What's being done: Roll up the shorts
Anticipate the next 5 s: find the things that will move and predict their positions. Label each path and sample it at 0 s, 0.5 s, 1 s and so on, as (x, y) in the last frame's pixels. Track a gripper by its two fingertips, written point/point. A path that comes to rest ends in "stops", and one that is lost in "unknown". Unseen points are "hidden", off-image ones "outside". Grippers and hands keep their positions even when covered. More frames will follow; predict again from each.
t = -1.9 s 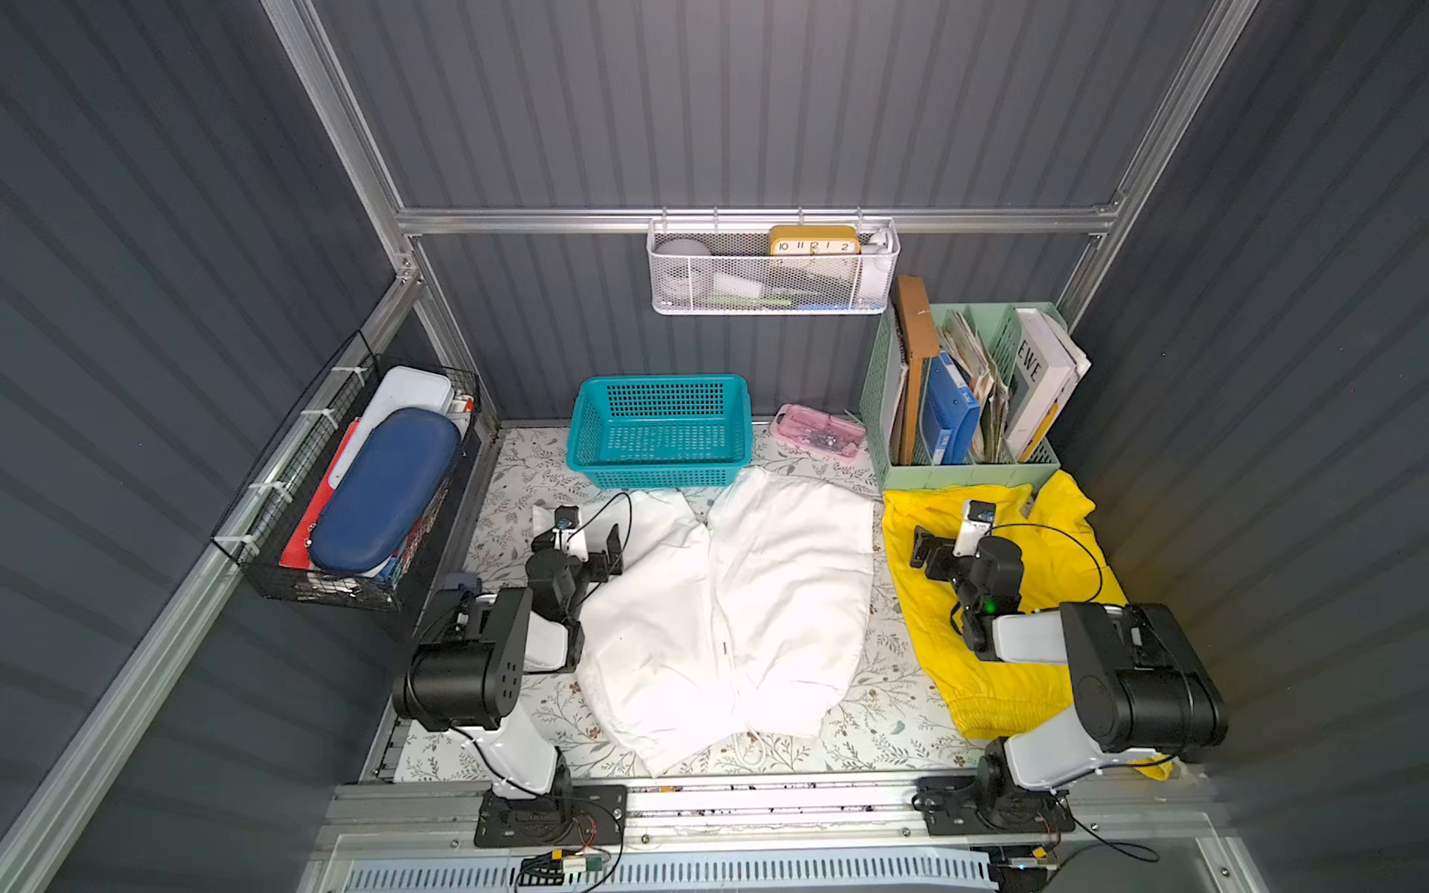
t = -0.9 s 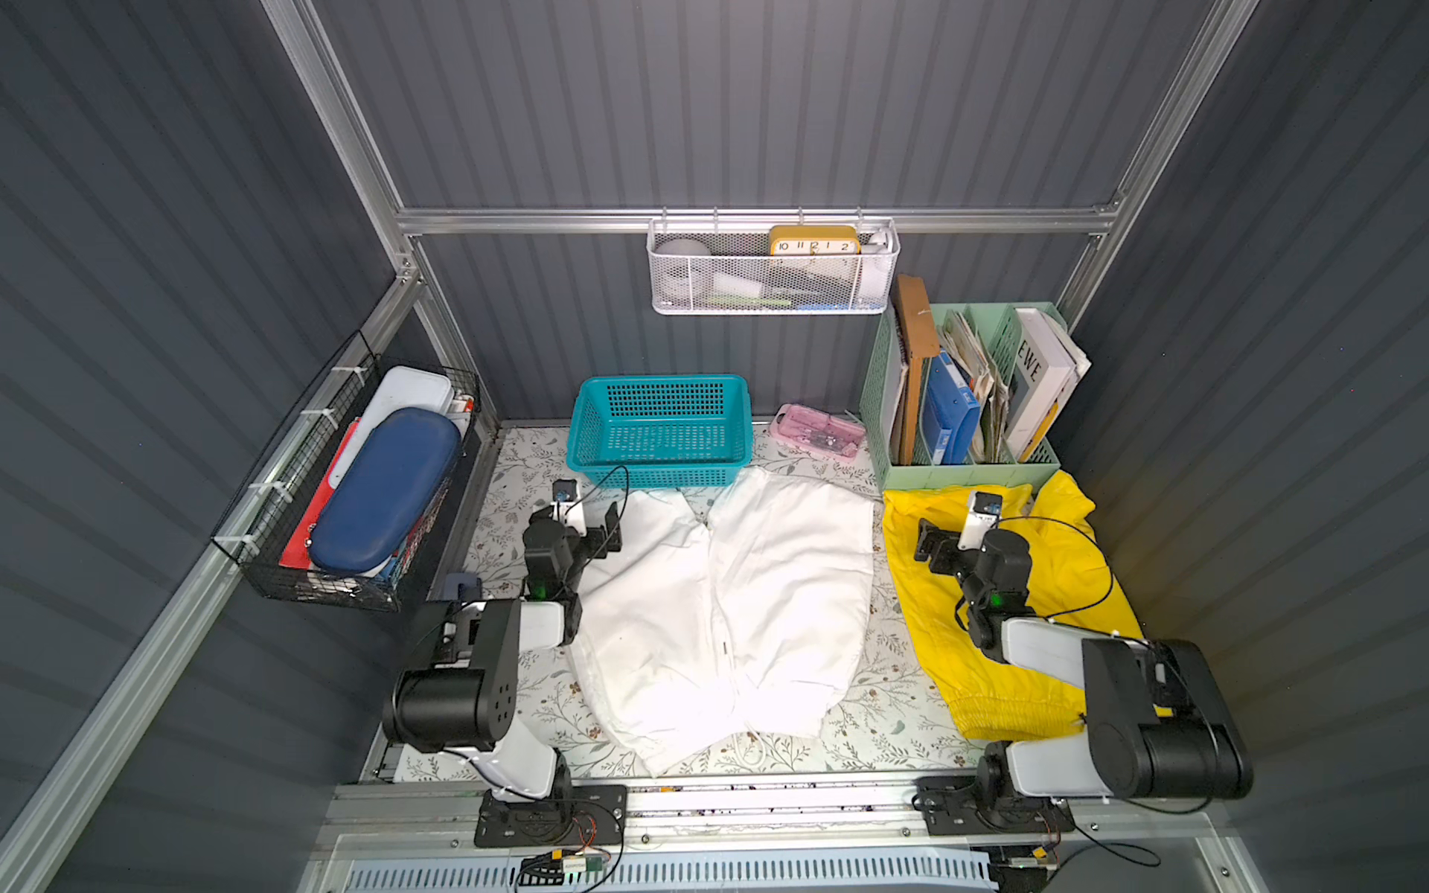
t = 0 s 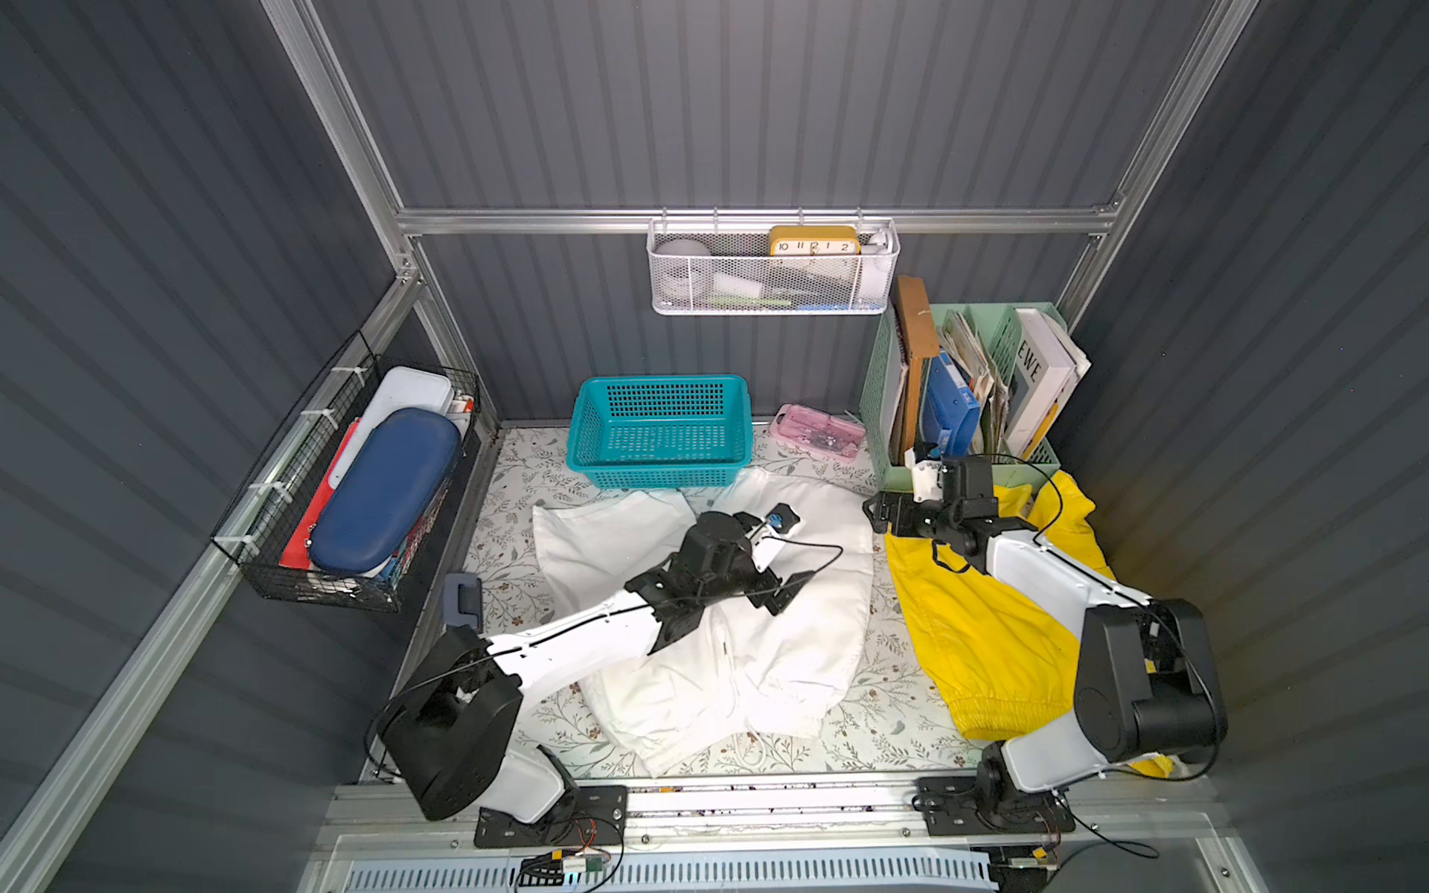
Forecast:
robot's left gripper: (773, 524)/(809, 570) (825, 595)/(852, 647) (839, 630)/(861, 684) (841, 652)/(858, 697) (852, 667)/(852, 667) (858, 670)/(858, 671) (909, 632)/(910, 632) (855, 627)/(856, 627) (785, 646)/(785, 646) (777, 650)/(777, 650) (794, 649)/(795, 649)
robot's right gripper: (865, 507)/(905, 507) (848, 519)/(887, 520) (843, 522)/(877, 524) (838, 528)/(869, 532) (848, 530)/(858, 532) (884, 523)/(884, 523) (918, 500)/(918, 500) (804, 484)/(804, 484) (731, 530)/(731, 530) (743, 555)/(743, 555) (806, 548)/(806, 548)

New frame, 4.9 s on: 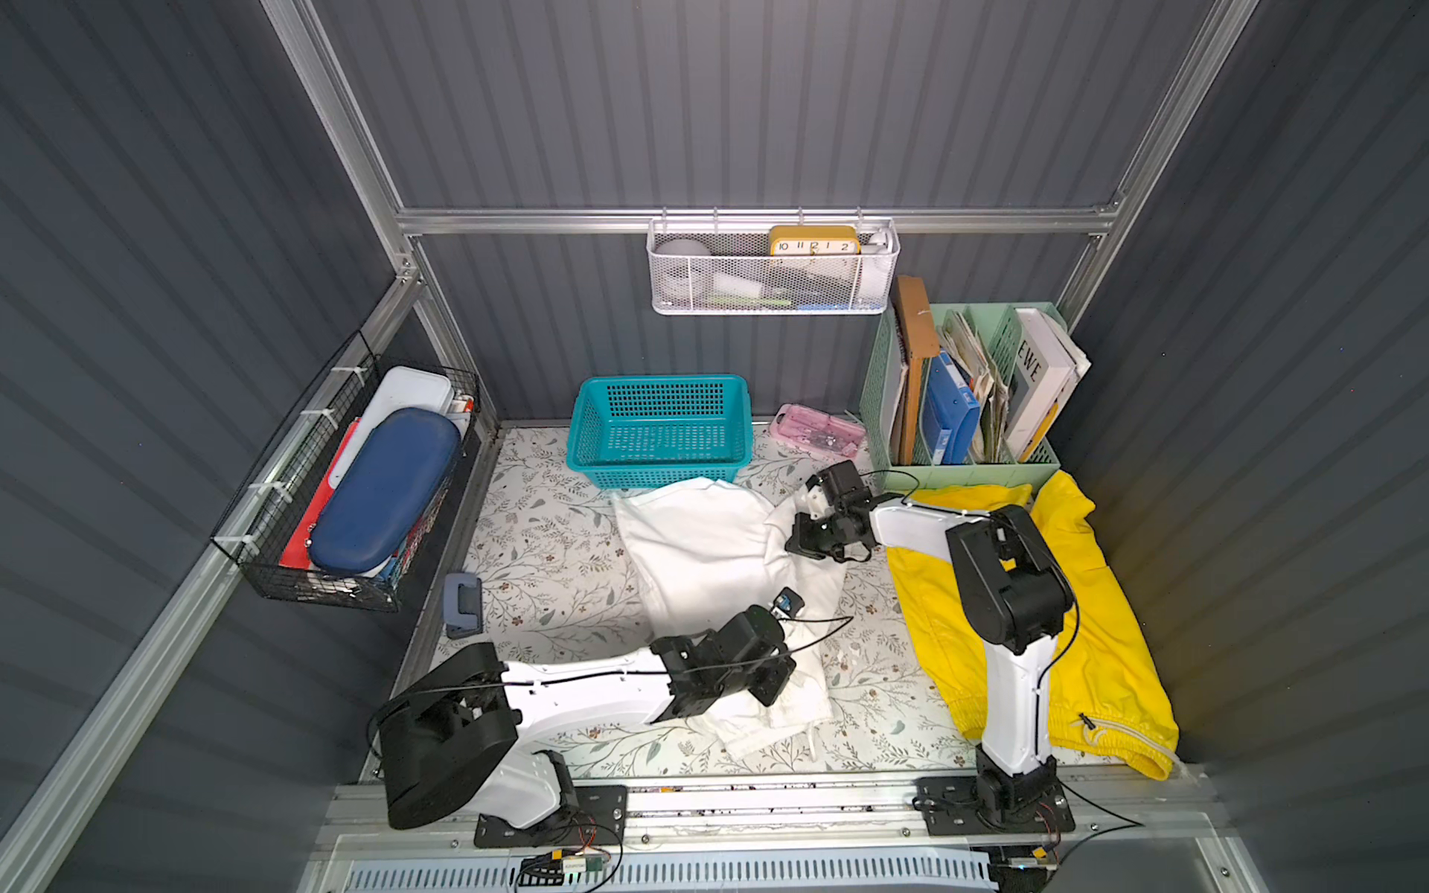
white shorts: (735, 601) (790, 605) (793, 603) (790, 606) (786, 608) (781, 609) (779, 609) (779, 609) (777, 606) (775, 594) (777, 585)
robot's left gripper: (786, 650)/(787, 650) (824, 652)/(824, 652) (819, 647)/(819, 648) (789, 641)/(789, 641) (762, 647)/(763, 647) (700, 644)/(754, 659) (743, 603)/(754, 608) (768, 590)/(768, 590) (751, 603)/(751, 603) (746, 576)/(746, 576) (751, 555)/(751, 555)
robot's right gripper: (788, 548)/(788, 548) (858, 571)/(858, 571) (841, 502)/(841, 502) (774, 478)/(774, 478) (728, 499)/(728, 499) (704, 518)/(729, 513) (760, 493)/(785, 490) (820, 562)/(820, 562) (830, 596)/(830, 596) (828, 561)/(828, 561) (820, 532)/(826, 533)

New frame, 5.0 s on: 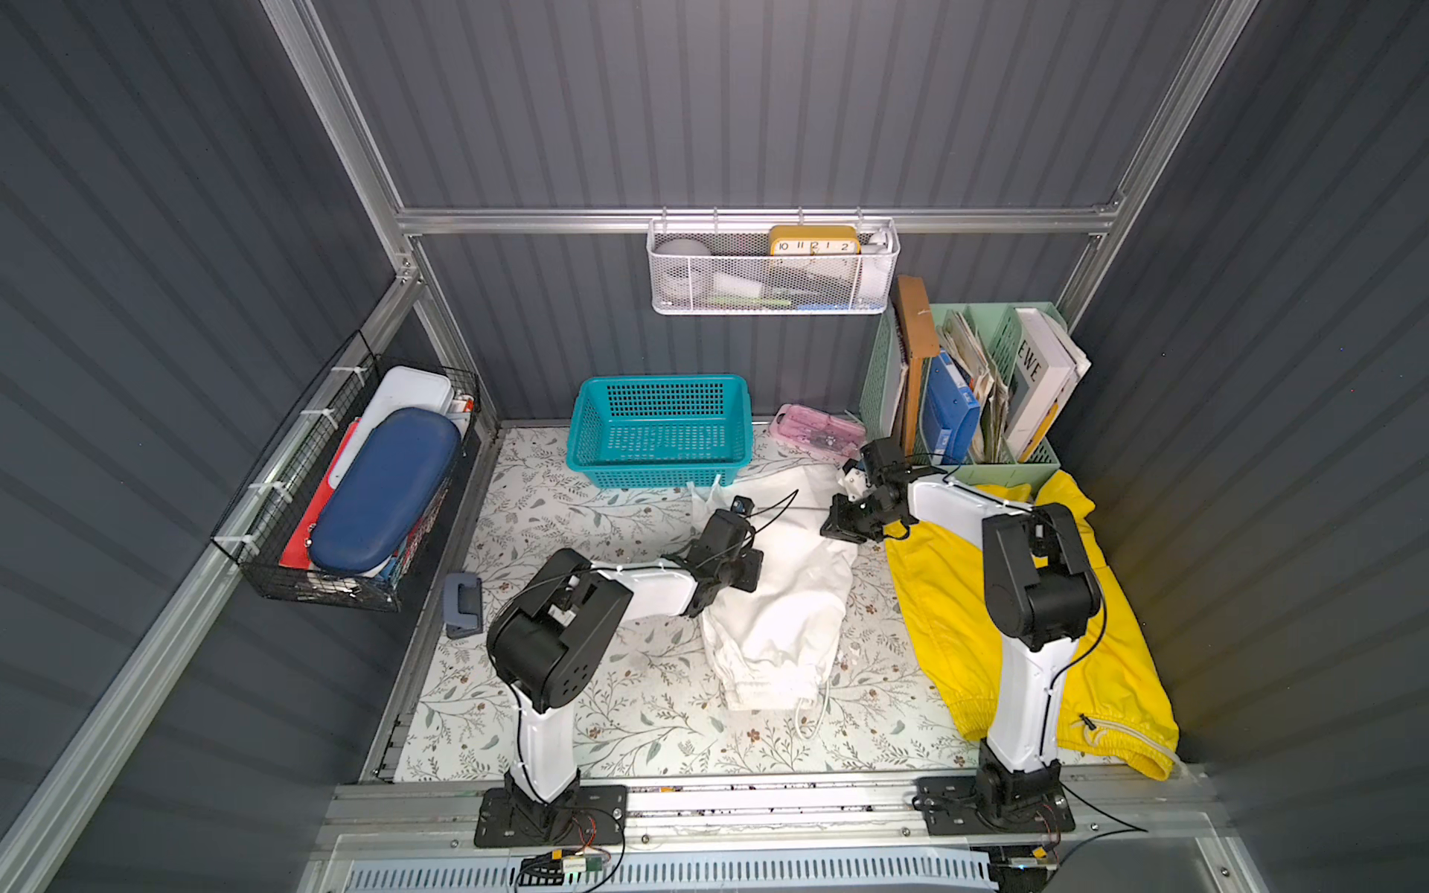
white shorts: (777, 585) (777, 585) (777, 582) (777, 580) (777, 580) (777, 580) (777, 572) (778, 562) (781, 553) stops
robot's left gripper: (751, 555)/(751, 555) (754, 521)/(787, 537) (775, 618)/(775, 618) (748, 650)/(748, 650) (737, 664)/(737, 664) (740, 661)/(740, 661) (725, 646)/(742, 653) (728, 593)/(771, 633) (751, 609)/(787, 660) (756, 608)/(787, 655) (767, 634)/(773, 644)
robot's right gripper: (820, 532)/(826, 533) (825, 542)/(856, 548) (823, 634)/(859, 640) (810, 669)/(846, 682) (777, 672)/(808, 688) (777, 681)/(796, 692) (781, 666)/(785, 668) (781, 626)/(784, 629) stops

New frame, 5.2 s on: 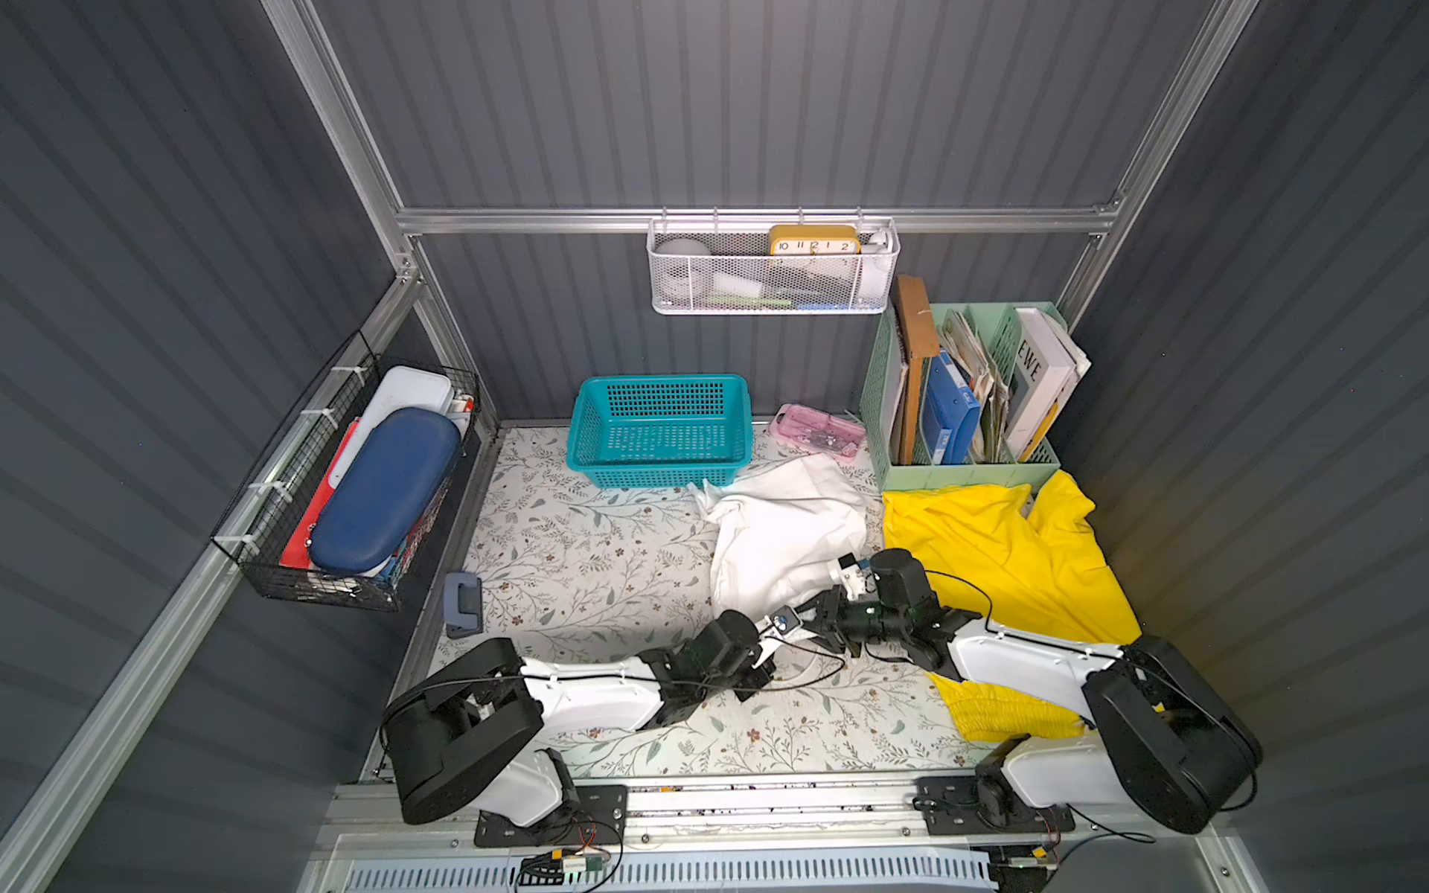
robot's left gripper: (772, 638)/(775, 643) (806, 630)/(808, 635) (788, 619)/(790, 623) (790, 621)/(791, 625) (790, 613)/(790, 617) (790, 614)/(791, 617) (789, 614)/(791, 618) (788, 611)/(791, 620) (785, 589)/(794, 624) (753, 527)/(769, 570) (721, 465)/(750, 515)
robot's right gripper: (786, 619)/(793, 627) (823, 595)/(848, 603) (875, 599)/(911, 593) (872, 602)/(903, 572) (848, 644)/(855, 594) (841, 645)/(832, 598) (841, 647)/(829, 604) (833, 625)/(826, 595) (832, 613)/(832, 612) stops

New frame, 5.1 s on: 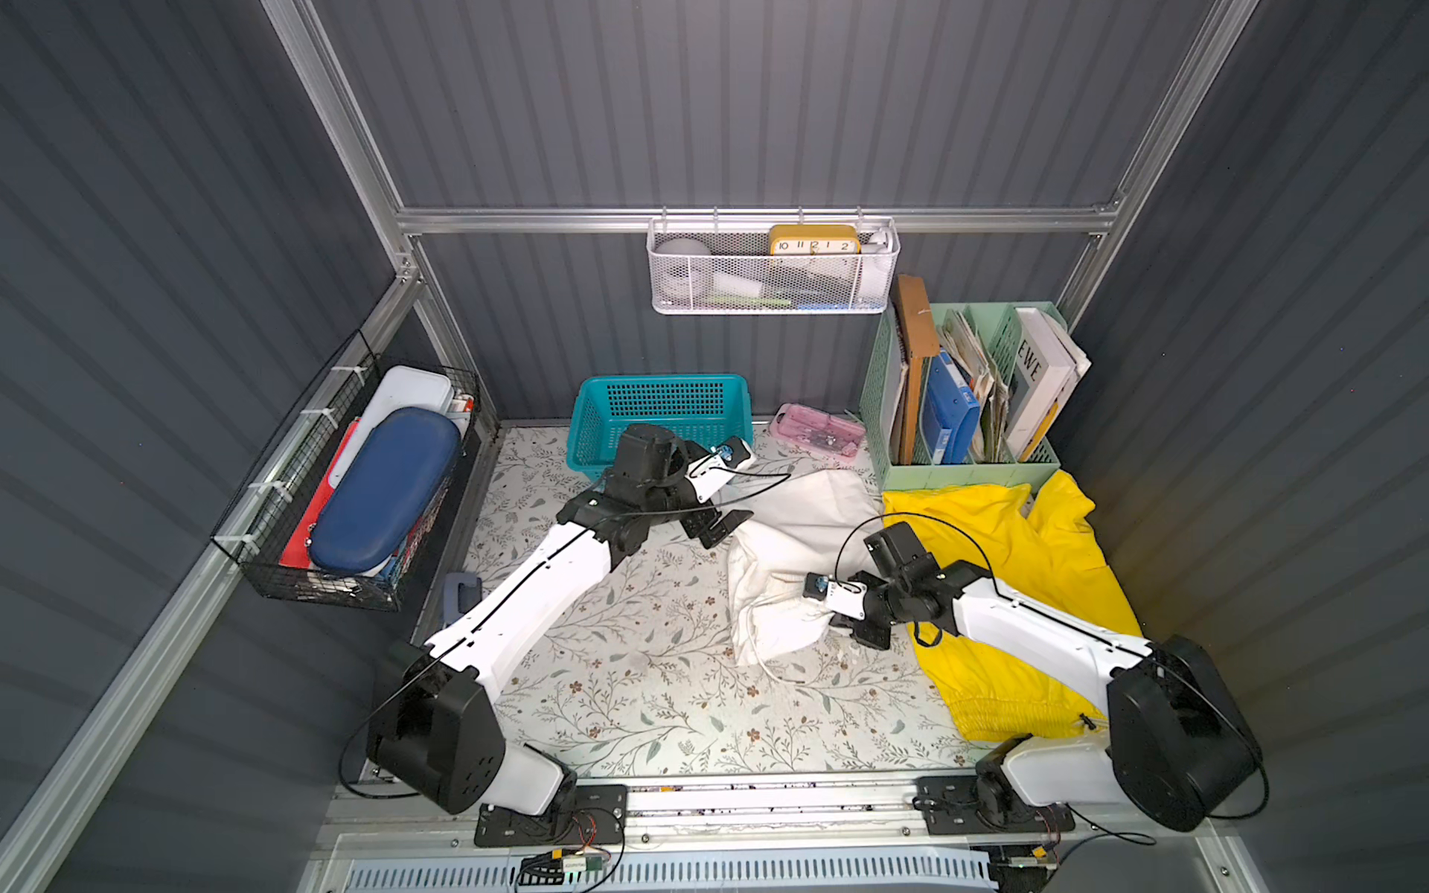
robot's left gripper: (718, 461)/(748, 512) (713, 478)/(741, 531) (764, 522)/(780, 581) (790, 566)/(797, 624) (791, 597)/(793, 624) (797, 608)/(798, 616) (783, 610)/(784, 617) (777, 594)/(779, 600) stops
robot's right gripper: (832, 622)/(832, 621) (827, 624)/(828, 623) (820, 615)/(820, 614) (821, 611)/(821, 611) (823, 610)/(823, 610) (824, 592)/(839, 584) (855, 562)/(874, 544) (841, 595)/(853, 561) (826, 631)/(825, 588) (827, 624)/(822, 584) (824, 602)/(823, 596)

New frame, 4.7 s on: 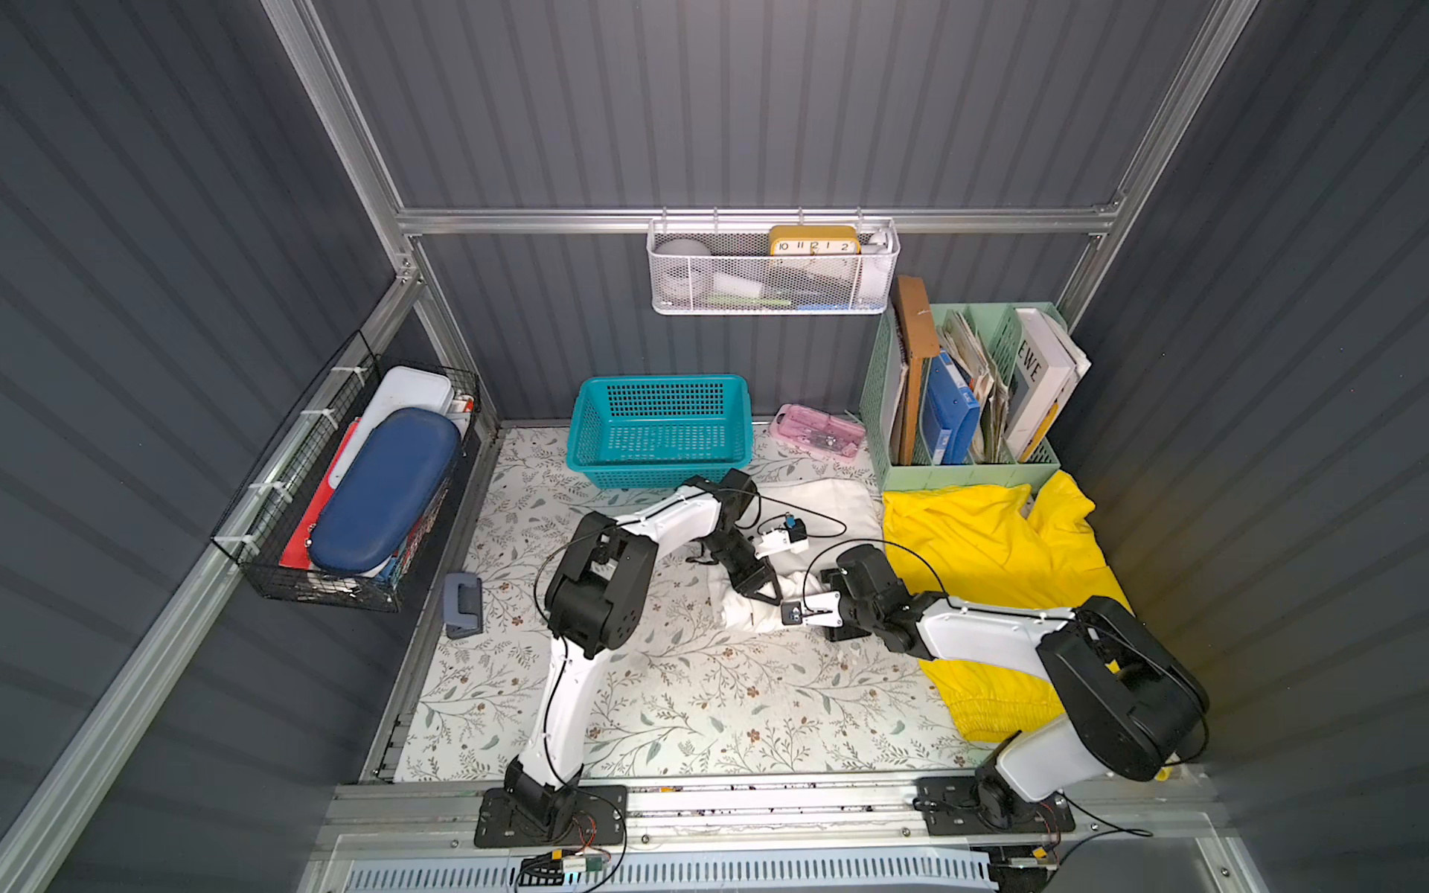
white shorts: (793, 551) (793, 551) (793, 557) (793, 563) (793, 572) (795, 574) (798, 576) (802, 577) (805, 581) (798, 582) (790, 583)
robot's left gripper: (775, 594)/(777, 602) (770, 582)/(778, 608) (760, 545)/(773, 588) (743, 484)/(765, 540) (747, 507)/(766, 563) (782, 548)/(790, 606) (789, 584)/(791, 637) (792, 607)/(793, 616) (789, 611)/(790, 617) (784, 601)/(785, 608) (782, 600)/(784, 609)
robot's right gripper: (823, 614)/(819, 578) (824, 601)/(823, 597) (828, 614)/(828, 610) (821, 612)/(821, 608) (818, 612)/(820, 610) (818, 620)/(819, 619) (820, 621)/(821, 620) (822, 618)/(827, 612) (841, 585)/(852, 570) (844, 593)/(855, 561) (832, 637)/(834, 590)

